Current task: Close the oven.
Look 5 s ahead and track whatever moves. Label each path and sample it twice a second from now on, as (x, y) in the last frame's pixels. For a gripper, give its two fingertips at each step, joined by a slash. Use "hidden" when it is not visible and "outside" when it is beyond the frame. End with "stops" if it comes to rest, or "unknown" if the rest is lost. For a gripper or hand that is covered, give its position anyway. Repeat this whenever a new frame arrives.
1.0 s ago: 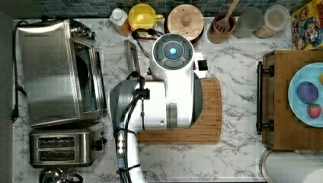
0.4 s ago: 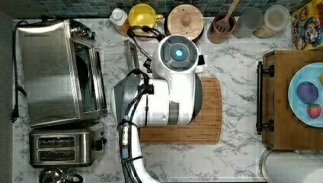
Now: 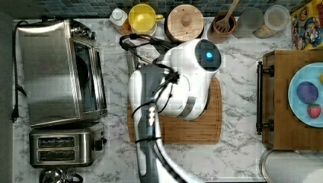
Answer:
glass oven door with metal handle: (120, 77) (120, 77) (120, 77) (120, 77) (120, 77) (120, 77) (120, 77) (120, 77) (120, 77) (116, 77) (107, 76)
gripper: (150, 74)/(145, 73) (155, 74)/(152, 74) (154, 75)/(151, 75) (148, 70)/(145, 70) (145, 72)/(142, 72) (141, 76)/(138, 76) (142, 78)/(139, 78) (140, 75)/(137, 75) (140, 75)/(137, 75) (132, 74)/(129, 74) (115, 71)/(111, 72)

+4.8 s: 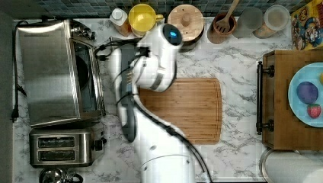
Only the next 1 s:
glass oven door with metal handle: (112, 76) (101, 77) (92, 78)
gripper: (124, 72)/(120, 73) (100, 71)/(96, 72) (81, 71)/(77, 73)

